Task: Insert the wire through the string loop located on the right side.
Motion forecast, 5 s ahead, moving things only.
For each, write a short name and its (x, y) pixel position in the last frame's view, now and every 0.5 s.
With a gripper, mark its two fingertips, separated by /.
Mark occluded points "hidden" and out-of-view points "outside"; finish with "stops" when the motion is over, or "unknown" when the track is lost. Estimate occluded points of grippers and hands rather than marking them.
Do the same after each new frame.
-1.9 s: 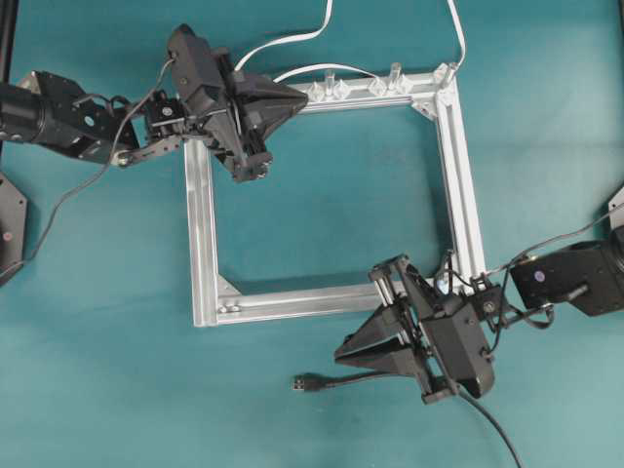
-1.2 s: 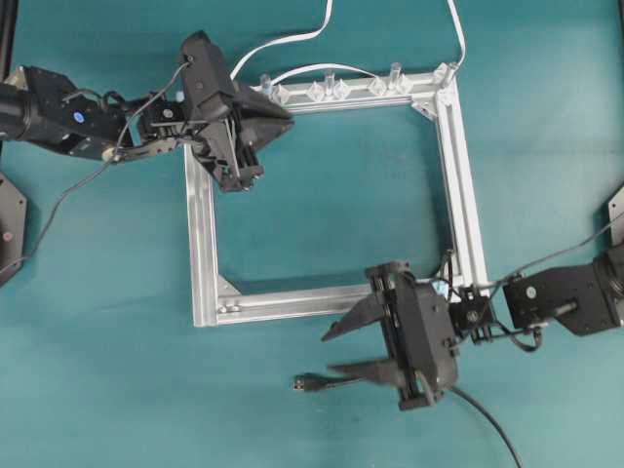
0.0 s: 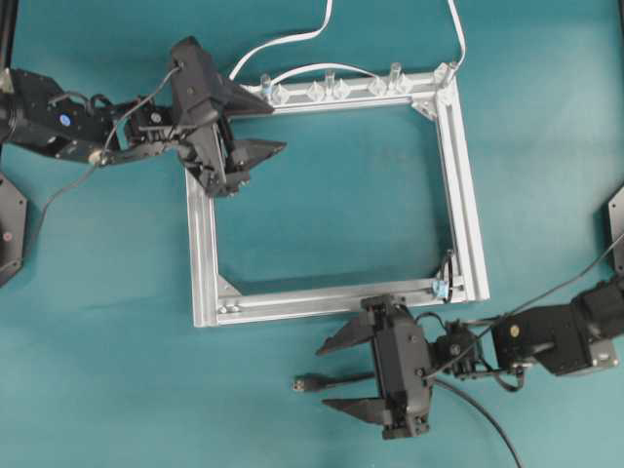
black wire with USB plug: (419, 382) (419, 382) (419, 382) (420, 385) (422, 386) (423, 384) (425, 378) (429, 374) (448, 369) (484, 360) (509, 351)
robot's left gripper: (269, 106)/(284, 150) (264, 109)/(280, 153) (262, 111)/(277, 154) (262, 111)/(277, 154) (262, 111)/(277, 154) (262, 111)/(277, 154) (261, 117)/(275, 160) (265, 140)/(276, 184) (266, 146)/(277, 191) stops
robot's right gripper: (325, 410)/(319, 350) (326, 414)/(321, 356) (334, 407)/(330, 362) (330, 397)/(329, 381) (332, 394)/(331, 385) (332, 391)/(331, 382) (336, 397)/(334, 387) (335, 388)/(334, 378) (356, 382)/(355, 372) (393, 368)/(392, 359) (439, 360)/(437, 351)

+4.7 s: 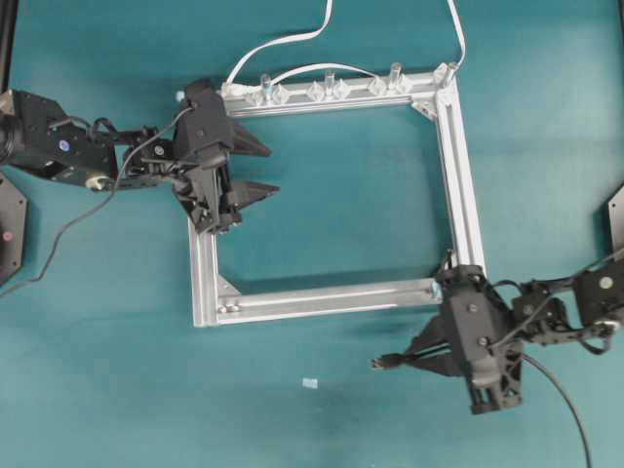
black wire with USB plug: (498, 356) (516, 348) (533, 341) (548, 334) (549, 330) (550, 309) (559, 294) (565, 283) (565, 282) (565, 282) (569, 287)
robot's left gripper: (267, 149)/(277, 194) (272, 148)/(282, 193) (291, 137)/(303, 181) (297, 136)/(309, 180) stops
robot's right gripper: (408, 363)/(406, 354) (462, 354)/(460, 344) (496, 342)/(494, 333) (510, 338)/(507, 329) (511, 339)/(509, 330) (503, 315)/(501, 306) (496, 286)/(495, 277) (499, 281)/(498, 273) stops

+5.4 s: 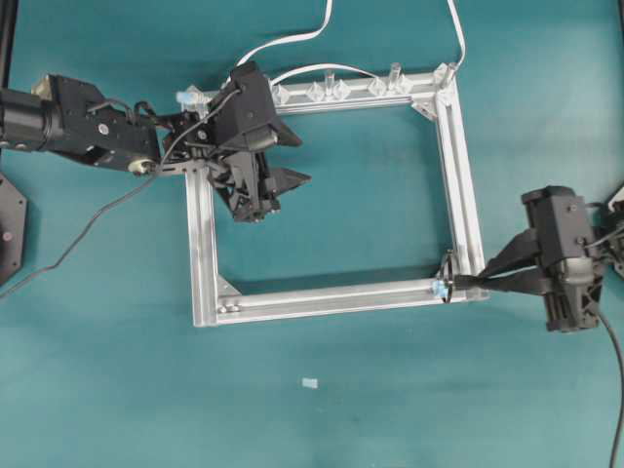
black wire with USB plug: (581, 302) (560, 305) (544, 305) (544, 305) (544, 305) (543, 305) (541, 304) (541, 304) (541, 304) (540, 304) (537, 308)
robot's left gripper: (298, 138)/(310, 182) (302, 150)/(311, 196) (299, 157)/(308, 203) (290, 159)/(299, 205) (312, 238)/(310, 288) (315, 263)/(310, 313) (366, 272)/(362, 322) (409, 254)/(408, 304) (426, 262)/(425, 311) (420, 278)/(419, 297) (421, 281)/(421, 300)
robot's right gripper: (483, 282)/(482, 274) (456, 286)/(455, 277) (437, 288)/(436, 279) stops

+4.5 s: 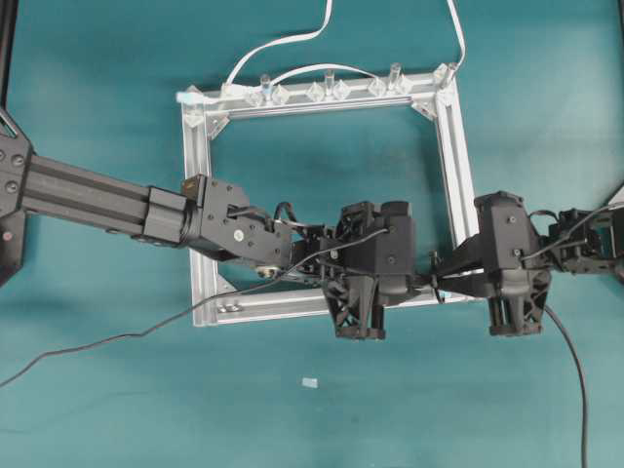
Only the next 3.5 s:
black wire with USB plug: (540, 304) (537, 308) (534, 312) (521, 313) (472, 304) (431, 295) (416, 289) (401, 282)
robot's left gripper: (419, 278)/(419, 297) (421, 281)/(421, 300) (425, 285)/(424, 304) (405, 288)/(404, 307) (326, 297)/(323, 315) (277, 297)/(274, 316) (223, 294)/(219, 313) (170, 318)/(168, 337)
robot's right gripper: (433, 284)/(433, 275) (435, 286)/(435, 277) (442, 311)/(440, 249) stops

